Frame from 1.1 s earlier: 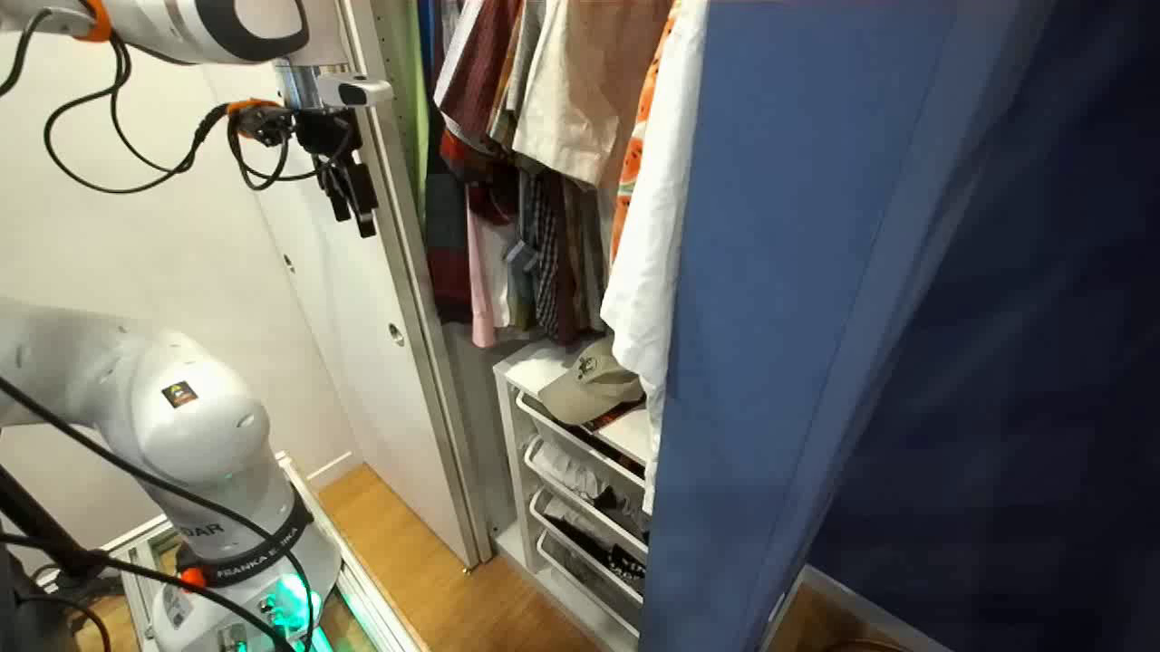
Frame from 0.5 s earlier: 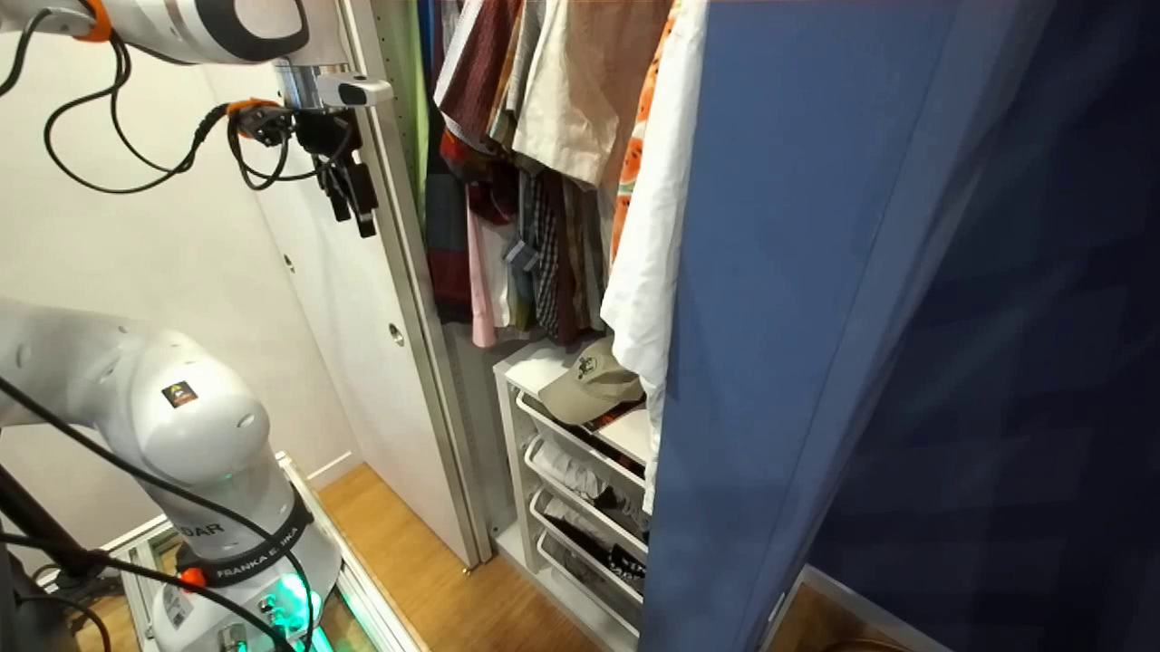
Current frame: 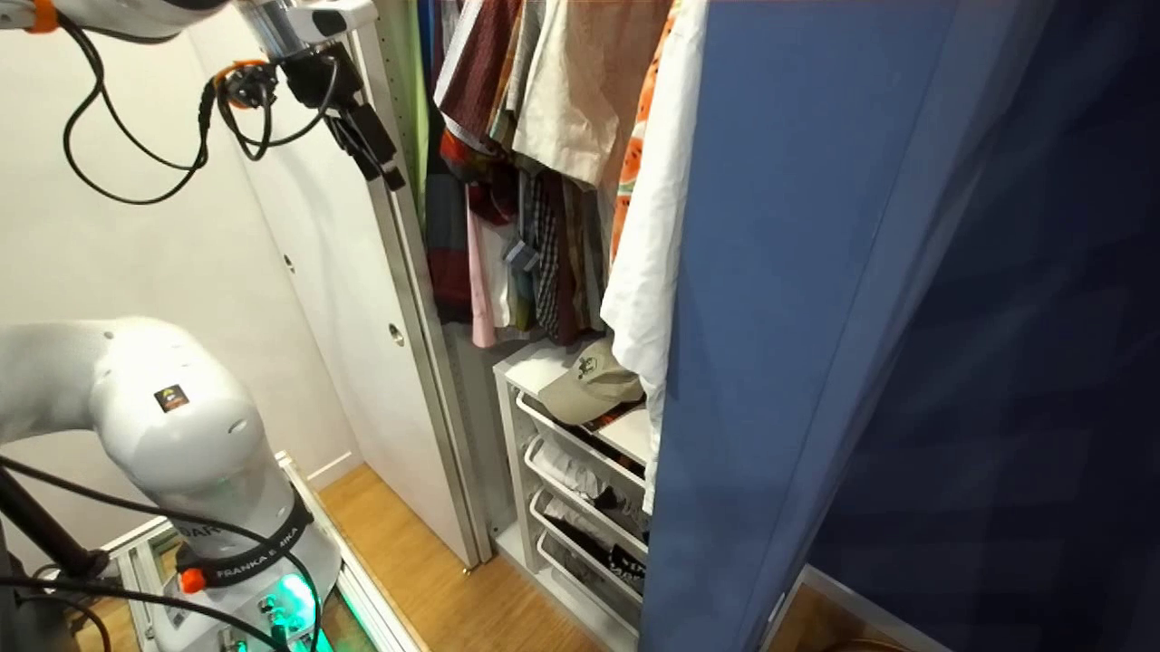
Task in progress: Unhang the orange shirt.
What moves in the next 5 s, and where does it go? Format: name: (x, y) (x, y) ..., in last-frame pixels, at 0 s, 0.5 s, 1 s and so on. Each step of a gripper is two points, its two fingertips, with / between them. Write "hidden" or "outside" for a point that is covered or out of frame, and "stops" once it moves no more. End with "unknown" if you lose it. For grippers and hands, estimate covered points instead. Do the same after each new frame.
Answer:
orange watermelon-print shirt: (652, 138) (652, 138) (652, 138) (652, 138) (652, 138) (652, 138) (652, 138) (652, 138) (642, 141) (631, 143) (621, 150)
gripper: (400, 186)/(378, 178) (411, 169)/(387, 160) (491, 66)/(451, 61) (538, 18)/(492, 11) outside outside outside outside outside outside outside

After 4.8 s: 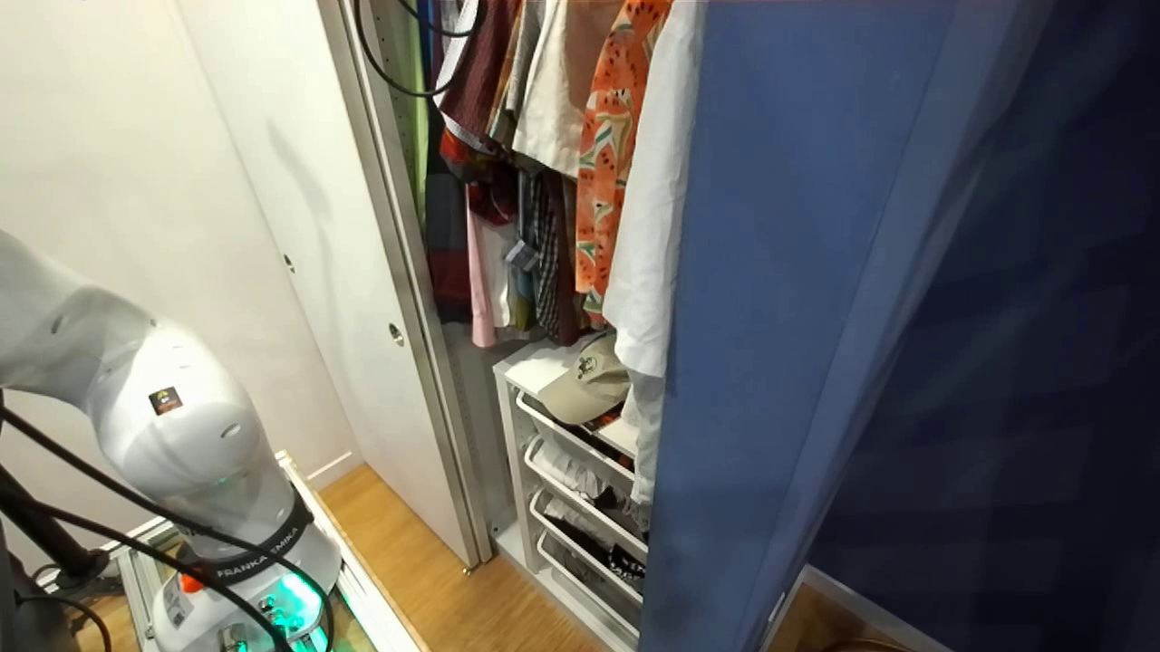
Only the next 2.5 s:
orange watermelon-print shirt: (625, 145) (615, 158) (605, 172) (598, 259) (593, 356) (587, 447)
gripper: outside outside outside (616, 119)/(608, 115) (577, 218)/(571, 212) (606, 157)/(599, 152)

